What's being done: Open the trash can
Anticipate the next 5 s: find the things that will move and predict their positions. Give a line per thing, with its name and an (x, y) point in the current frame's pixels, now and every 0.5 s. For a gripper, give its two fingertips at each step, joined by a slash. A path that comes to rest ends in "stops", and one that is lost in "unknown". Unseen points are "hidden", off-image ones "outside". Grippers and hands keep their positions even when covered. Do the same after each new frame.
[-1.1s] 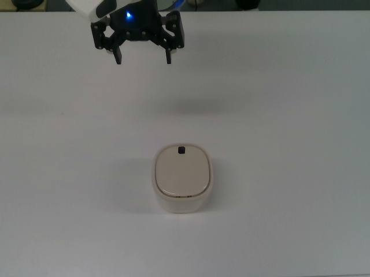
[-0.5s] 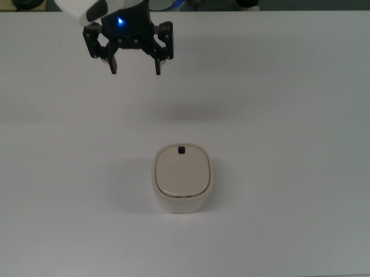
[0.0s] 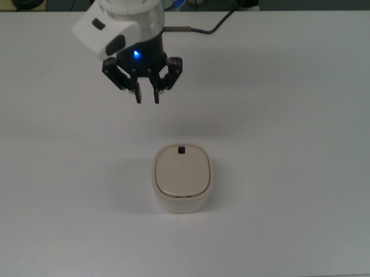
gripper: (140, 100)/(157, 100) (169, 132)/(169, 132) (176, 143)/(177, 143) (180, 148)/(180, 148) (180, 149)/(180, 149) (181, 149)/(181, 149) (165, 119)/(176, 120) (131, 67)/(167, 72) (103, 51)/(150, 58) (97, 50)/(143, 56) (95, 51)/(141, 55)

